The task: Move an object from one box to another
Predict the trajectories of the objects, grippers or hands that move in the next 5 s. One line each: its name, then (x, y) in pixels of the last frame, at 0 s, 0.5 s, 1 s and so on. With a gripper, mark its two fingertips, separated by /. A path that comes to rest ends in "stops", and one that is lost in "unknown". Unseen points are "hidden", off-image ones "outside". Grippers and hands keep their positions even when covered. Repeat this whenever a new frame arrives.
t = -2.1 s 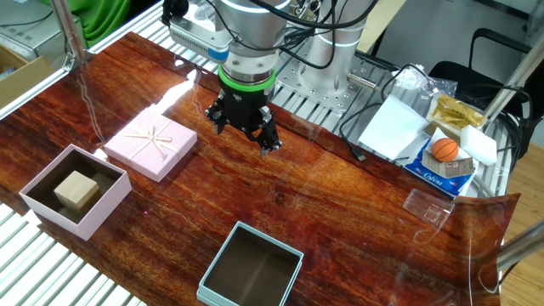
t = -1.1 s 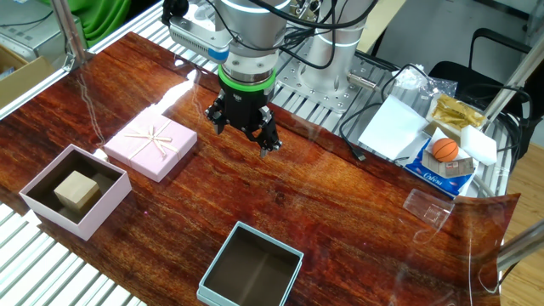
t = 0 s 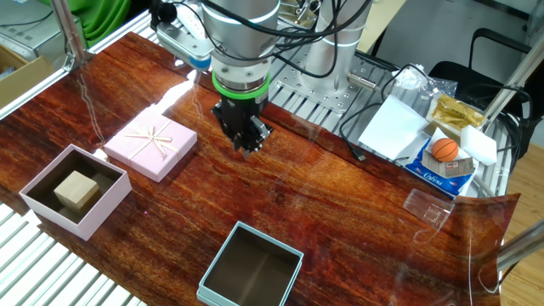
gripper: (250, 156)/(235, 145) (242, 151)/(242, 151) (242, 150)/(242, 150) (234, 153)/(234, 153) (214, 158)/(214, 158) (197, 159)/(197, 159) (175, 165)/(175, 165) (156, 169)/(156, 169) (153, 170)/(153, 170) stops

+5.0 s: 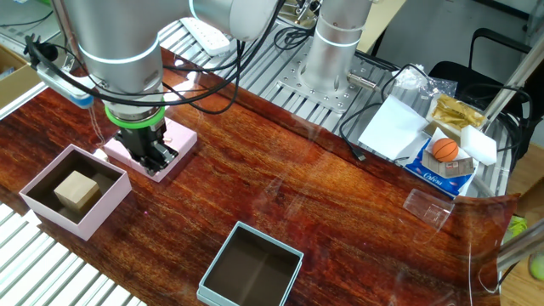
gripper: (152, 173)/(152, 173) (152, 172)/(152, 172) (152, 172)/(152, 172) (152, 172)/(152, 172) (152, 172)/(152, 172) (147, 175)/(147, 175) (129, 184)/(129, 184) (114, 189)/(114, 189) (96, 192)/(96, 192) (76, 194)/(76, 194) (66, 194)/(66, 194)

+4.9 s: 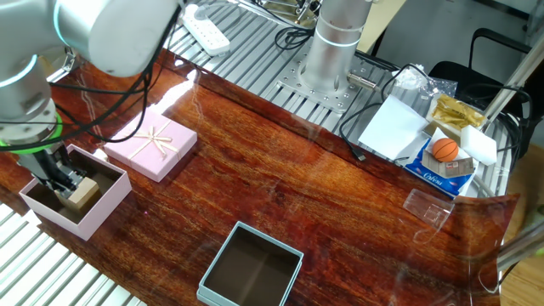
gripper: (68, 195)/(68, 195) (65, 195)/(65, 195) (66, 195)/(66, 195) (65, 195)/(65, 195) (66, 194)/(66, 194) (64, 196)/(64, 196) (67, 193)/(67, 193) (64, 196)/(64, 196) (60, 199)/(60, 199) (53, 203)/(53, 203) (67, 188)/(67, 188)

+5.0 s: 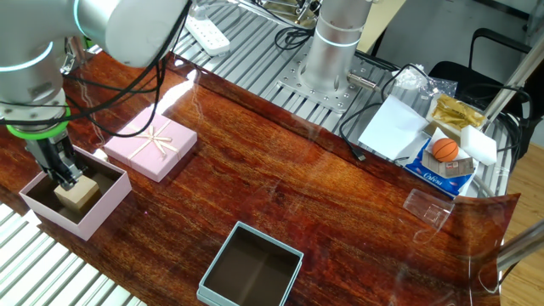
gripper: (68, 186)/(68, 186) (72, 182)/(70, 180) (78, 188)/(64, 177) (83, 191)/(64, 175) (86, 194)/(61, 173) (87, 197)/(61, 176) (88, 199)/(63, 178) (89, 201)/(59, 175) (87, 202)/(61, 180) (87, 202)/(62, 182) (84, 200)/(65, 186)

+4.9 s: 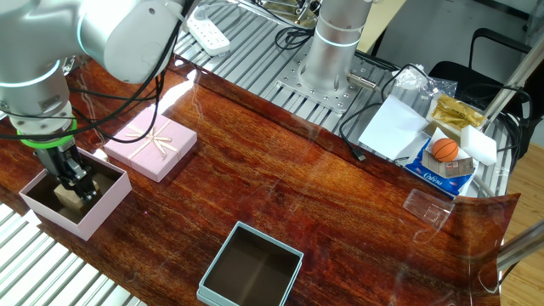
wooden cube: (76, 192) (76, 191) (76, 191) (75, 189) (75, 185) (74, 182) (73, 178) (72, 178) (71, 180) (68, 182) (67, 183)
gripper: (86, 201)/(63, 183) (84, 200)/(65, 186) (84, 199)/(65, 185) (82, 196)/(63, 182) (82, 192)/(63, 177) (81, 187)/(61, 173) (80, 183)/(60, 168) (78, 183)/(58, 167) (77, 184)/(57, 166) (72, 189)/(51, 170) (72, 188)/(53, 169)

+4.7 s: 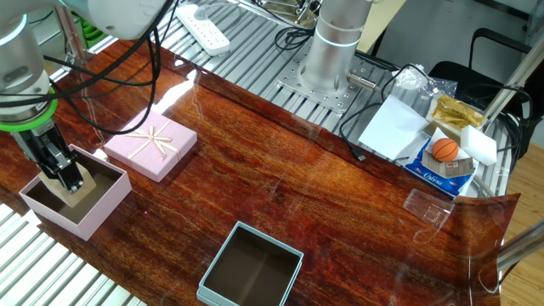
wooden cube: (67, 183) (67, 183) (67, 183) (67, 182) (66, 181) (65, 181) (63, 182) (67, 179) (64, 187) (69, 196) (83, 199)
gripper: (72, 188)/(52, 170) (72, 188)/(54, 169) (72, 188)/(52, 170) (74, 187)/(52, 170) (75, 186)/(49, 172) (77, 184)/(49, 173) (77, 183)/(48, 174) (79, 183)/(50, 172) (74, 188)/(46, 178) (82, 193)/(53, 182) (84, 201)/(56, 189)

